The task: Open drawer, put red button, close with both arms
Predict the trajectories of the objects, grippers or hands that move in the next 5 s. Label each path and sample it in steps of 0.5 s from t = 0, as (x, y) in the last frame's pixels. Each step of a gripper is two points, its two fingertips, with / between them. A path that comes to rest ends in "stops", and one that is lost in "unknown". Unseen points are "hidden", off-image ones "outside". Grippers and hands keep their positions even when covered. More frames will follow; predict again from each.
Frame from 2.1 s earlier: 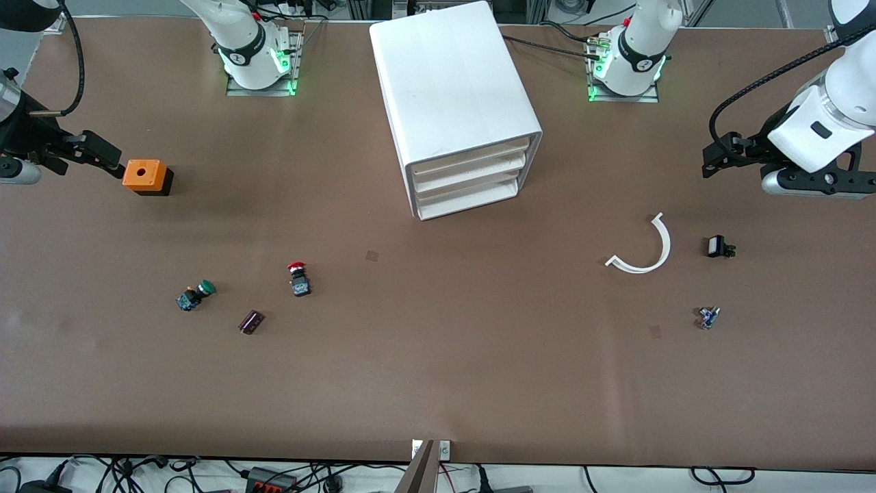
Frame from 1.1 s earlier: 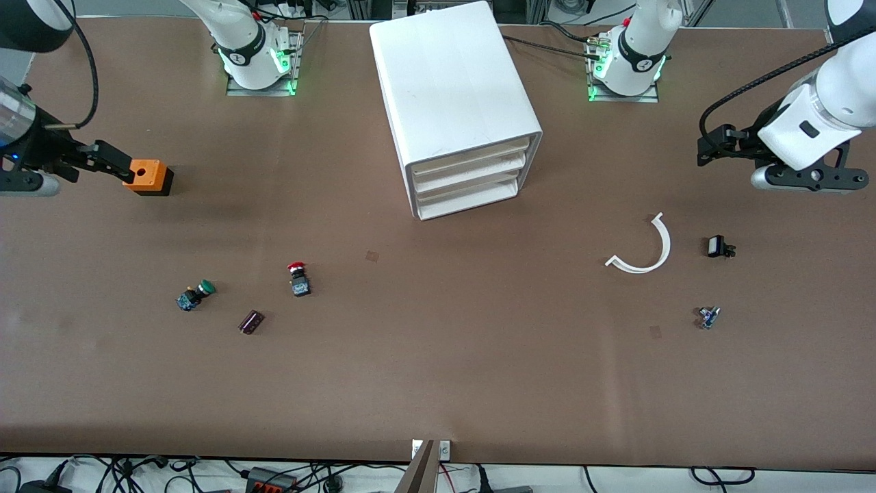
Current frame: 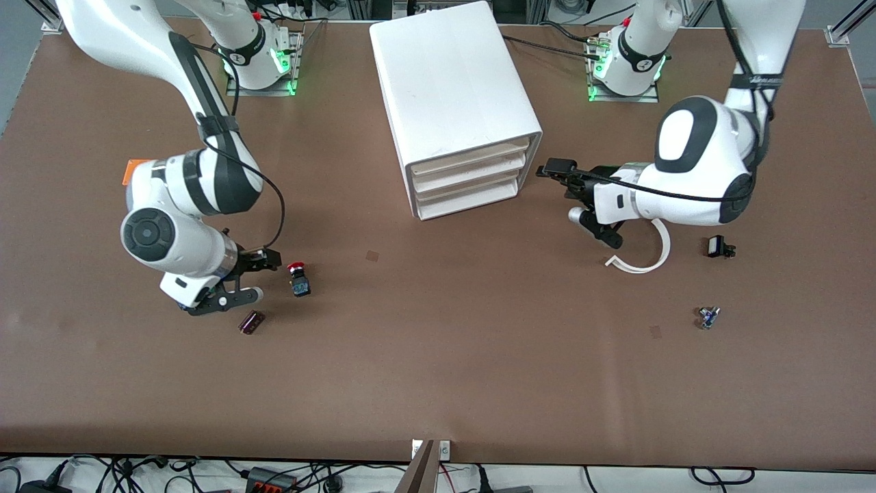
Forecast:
white drawer: (457, 104) (457, 104) (457, 104) (462, 123) (472, 161) stops
robot's left gripper: (539, 171)/(565, 192) (502, 172)/(514, 194) (491, 167)/(497, 181) (494, 175)/(495, 179) (511, 216)/(512, 221) (540, 215)/(548, 238) (602, 207)/(627, 229) (675, 224)/(719, 241) (693, 235)/(739, 250) stops
robot's right gripper: (230, 275)/(270, 267) (262, 284)/(299, 274) (276, 284)/(311, 273) (281, 287)/(314, 276) (291, 287)/(306, 282) (303, 294)/(320, 286) (375, 265)/(393, 255) (448, 226)/(465, 217) (463, 221)/(479, 212) (467, 216)/(482, 207) (462, 209)/(477, 201)

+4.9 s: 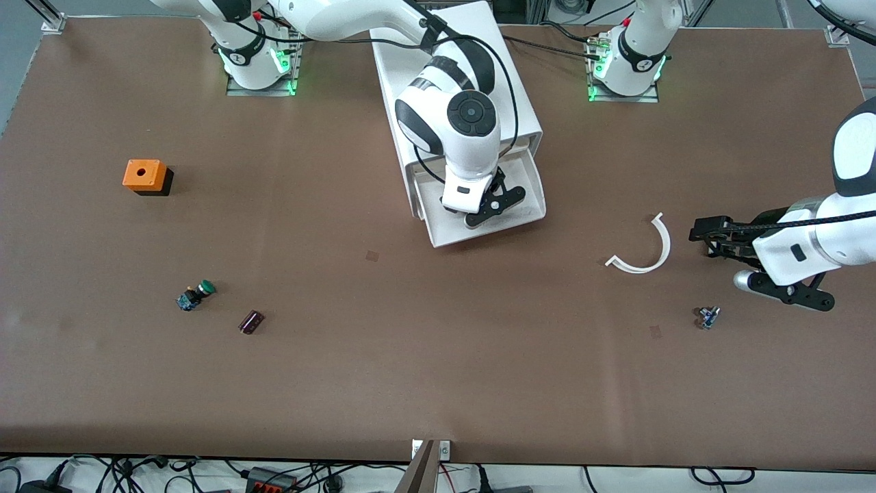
white drawer: (472, 166) (472, 166) (472, 165) (472, 164) (471, 163) (468, 152) (462, 126) (457, 104) stops
robot's left gripper: (691, 236)/(737, 250) (689, 237)/(735, 248) (667, 246)/(713, 251) (562, 261)/(605, 260) (498, 252)/(537, 249) (473, 227)/(510, 222) (459, 192)/(496, 188) (458, 184)/(495, 180) (476, 209)/(515, 202) (582, 246)/(628, 239) (686, 225)/(738, 230)
robot's right gripper: (464, 210)/(479, 202) (458, 212)/(484, 198) (423, 239)/(466, 227) (298, 285)/(346, 284) (200, 289)/(250, 291) (134, 268)/(186, 273) (49, 235)/(105, 239) (49, 216)/(103, 220) (54, 200)/(108, 202) (66, 183)/(118, 185) (64, 182)/(116, 184)

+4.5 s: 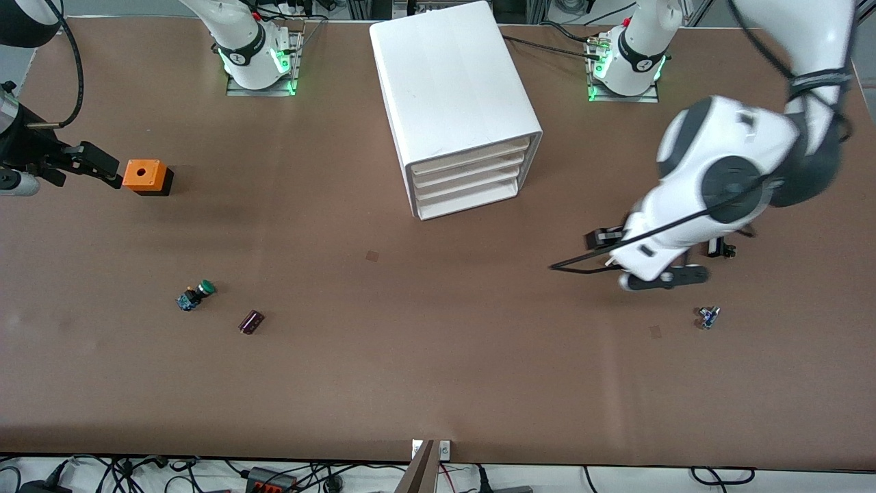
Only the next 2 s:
robot's left gripper: (593, 244)/(639, 239) (693, 221)/(746, 227) (727, 185)/(782, 192) (736, 181)/(791, 186) (733, 178)/(788, 183)

